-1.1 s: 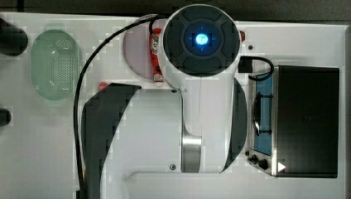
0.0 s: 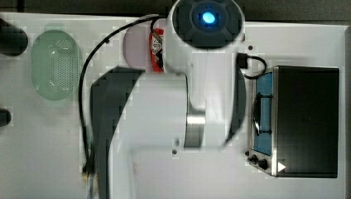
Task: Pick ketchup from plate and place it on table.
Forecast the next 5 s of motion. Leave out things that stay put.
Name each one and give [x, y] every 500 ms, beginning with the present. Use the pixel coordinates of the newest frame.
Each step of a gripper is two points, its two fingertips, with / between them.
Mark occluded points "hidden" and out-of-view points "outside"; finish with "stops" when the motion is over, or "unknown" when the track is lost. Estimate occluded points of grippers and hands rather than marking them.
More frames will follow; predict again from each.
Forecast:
red ketchup bottle: [157, 54] [157, 54] [157, 54] [157, 54] [157, 54] [158, 52] hidden hidden [185, 79] [185, 92] [185, 111]
gripper: [196, 95]/[170, 70] [187, 82]/[165, 65] [181, 64]/[158, 57] [179, 60]/[156, 58] [172, 59]/[150, 58] [171, 57]/[155, 57] [170, 56]/[154, 53] [175, 56]/[154, 53] [197, 80]/[174, 75] [201, 113]/[183, 108] [195, 125]/[179, 121]

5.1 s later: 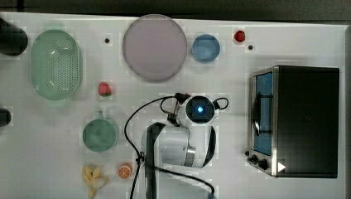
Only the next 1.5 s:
gripper: [195, 127]/[178, 122] [197, 128]/[174, 121] [202, 110]/[174, 92] [214, 122]/[181, 93]

